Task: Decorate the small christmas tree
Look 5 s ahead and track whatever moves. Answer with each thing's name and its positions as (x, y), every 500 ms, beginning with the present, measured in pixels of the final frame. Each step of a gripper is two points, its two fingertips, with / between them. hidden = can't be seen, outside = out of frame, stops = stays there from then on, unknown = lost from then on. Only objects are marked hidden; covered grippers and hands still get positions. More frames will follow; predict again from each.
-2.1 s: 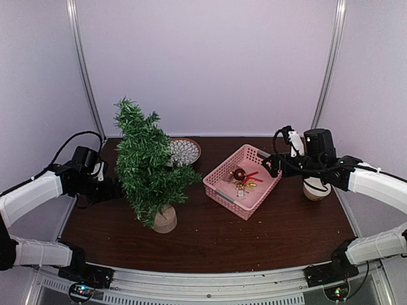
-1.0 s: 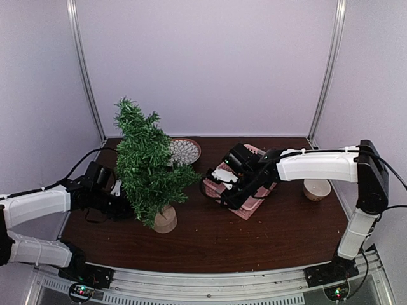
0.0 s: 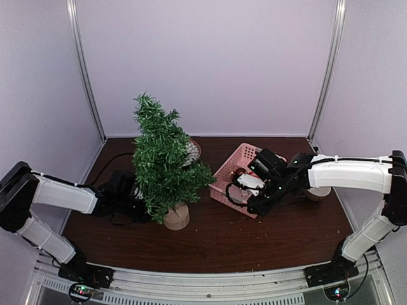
small green christmas tree: (167, 165) (175, 162) (180, 161) (190, 158) (198, 154) stops
pink plastic basket: (248, 180) (248, 180) (254, 184) (269, 193) (276, 196) stops
small white bowl: (317, 188) (317, 188) (317, 188) (319, 189) (327, 193) stops
wire string lights: (245, 186) (245, 186) (251, 190) (264, 198) (270, 201) (270, 201) (270, 201) (270, 201) (271, 194) (275, 175) (282, 158)
dark red bauble: (241, 173) (242, 174) (248, 178) (264, 185) (271, 188) (271, 188) (271, 188) (271, 188) (273, 187) (279, 184) (285, 184)
gold star ornament: (251, 184) (251, 185) (257, 189) (271, 198) (277, 201) stops
robot's left gripper: (162, 215)/(167, 212) (168, 212)/(173, 208) (171, 210)/(176, 206) (181, 203)/(185, 200) (184, 201)/(189, 195) (167, 195)/(180, 184) (153, 189)/(168, 181) (150, 190)/(167, 183) (150, 189)/(166, 183) (139, 175)/(155, 170) (134, 158)/(149, 158)
robot's right gripper: (250, 211)/(253, 207) (229, 199)/(235, 192) (238, 203)/(240, 201) (256, 213)/(257, 211) (259, 216)/(266, 209) (277, 181)/(289, 176) (275, 173)/(285, 172) (266, 182)/(275, 179) (270, 178)/(270, 178) (279, 154)/(279, 154) (288, 132)/(288, 132)

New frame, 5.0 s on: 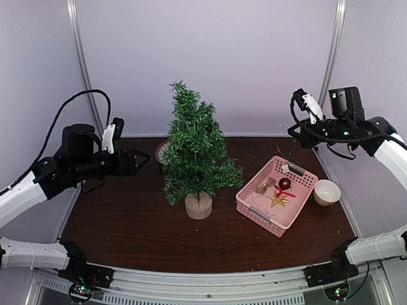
wire string lights: (282, 157) (277, 164) (272, 172) (268, 181) (268, 191) (259, 163) (261, 153) (272, 170) (280, 172) (274, 167) (285, 171)
robot's left gripper: (135, 158)/(150, 158) (138, 155)/(152, 159) (137, 155)/(153, 159) (135, 153)/(153, 158) (138, 151)/(155, 158) (147, 142)/(161, 161) (204, 167)/(210, 192) (252, 184)/(258, 207) (264, 174)/(274, 191) (265, 171)/(275, 185) (278, 175)/(285, 186)
robot's right gripper: (289, 132)/(289, 132) (279, 158)/(279, 158) (272, 176)/(272, 176) (272, 157)/(272, 157) (270, 170)/(270, 170) (268, 147)/(268, 147) (271, 145)/(271, 145) (276, 143)/(276, 143) (278, 141)/(278, 141) (282, 141)/(282, 141) (284, 143)/(284, 143)

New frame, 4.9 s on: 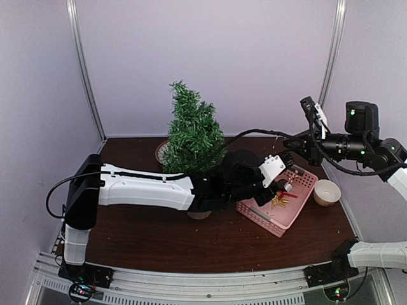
wire string lights: (286, 171) (281, 171) (278, 171) (276, 171) (276, 171) (277, 172) (279, 177) (276, 176) (276, 173) (276, 170) (280, 158)
robot's left gripper: (277, 174)/(284, 184) (276, 180)/(284, 197) (276, 185)/(281, 195) (275, 179)/(284, 194) (276, 181)/(280, 186) (275, 182)/(277, 185) (268, 181)/(270, 184) (267, 178)/(269, 181) (265, 176)/(267, 180) (263, 174)/(265, 178) (266, 161)/(267, 164)
robot's right gripper: (284, 143)/(284, 143) (284, 143)/(284, 143) (283, 143)/(283, 143) (283, 143)/(283, 143) (285, 144)/(285, 144) (287, 146)/(287, 146) (288, 161)/(305, 154) (295, 167)/(309, 159) (304, 166)/(314, 155) (302, 167)/(309, 162) (300, 178)/(304, 172)

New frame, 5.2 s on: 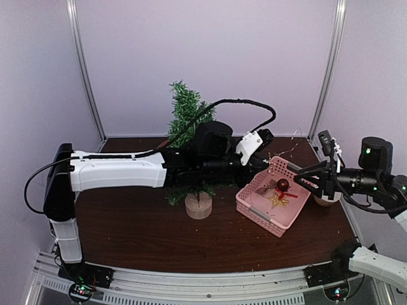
wire string lights: (282, 154) (284, 154) (284, 162) (284, 164) (286, 161) (285, 154) (283, 147) (289, 147) (297, 146) (296, 145) (294, 141)
robot's left gripper: (266, 163)/(267, 166) (268, 165)/(269, 168) (272, 169)/(274, 172) (273, 170)/(275, 173) (271, 166)/(273, 169) (271, 166)/(272, 169) (269, 171)/(270, 174) (269, 169)/(270, 172) (266, 153)/(268, 156) (269, 144)/(271, 147) (268, 137)/(270, 140)
robot's right gripper: (294, 179)/(297, 173) (281, 182)/(288, 174) (275, 181)/(281, 173) (276, 177)/(277, 175) (282, 172)/(282, 172) (280, 163)/(280, 162) (279, 153)/(279, 152) (293, 158)/(294, 158) (305, 161)/(306, 161) (289, 169)/(302, 169) (283, 168)/(292, 165)

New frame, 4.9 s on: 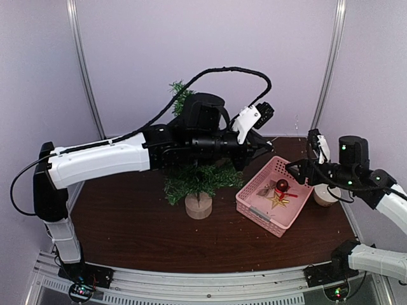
wire string lights: (296, 145) (288, 129) (264, 108) (258, 102) (258, 103) (258, 103) (275, 102) (272, 105) (252, 89) (245, 114) (247, 154)
robot's left gripper: (269, 145)/(271, 148) (252, 102)/(255, 105) (218, 57)/(221, 60) (211, 39)/(215, 41) (211, 38)/(215, 41) (205, 41)/(208, 43) (199, 67)/(202, 69) (195, 72)/(198, 74) (141, 68)/(144, 70) (129, 136)/(131, 140) (151, 194)/(152, 197)
robot's right gripper: (286, 167)/(298, 166) (278, 176)/(280, 168) (271, 191)/(270, 176) (291, 166)/(307, 162) (285, 183)/(302, 181) (276, 174)/(281, 174) (294, 129)/(294, 129) (293, 147)/(293, 147) (304, 100)/(304, 100) (301, 119)/(301, 119) (301, 142)/(301, 142)

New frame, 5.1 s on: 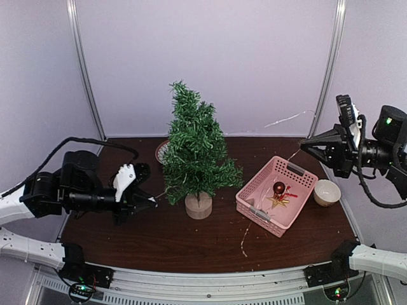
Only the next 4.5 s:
wire string lights: (248, 162) (244, 166) (240, 170) (243, 175) (233, 189) (221, 200) (216, 202) stops
robot's left gripper: (154, 201)/(155, 204) (155, 218)/(156, 221) (138, 217)/(140, 219) (120, 207)/(123, 208) (123, 211)/(126, 212) (119, 194)/(133, 200) (143, 197)/(151, 213) (196, 218)/(201, 240) (212, 223)/(216, 242) (195, 219)/(200, 242)
robot's right gripper: (299, 145)/(299, 145) (281, 173)/(281, 173) (291, 167)/(291, 167) (331, 143)/(331, 143) (300, 155)/(300, 155) (280, 163)/(280, 163) (275, 164)/(275, 164) stops

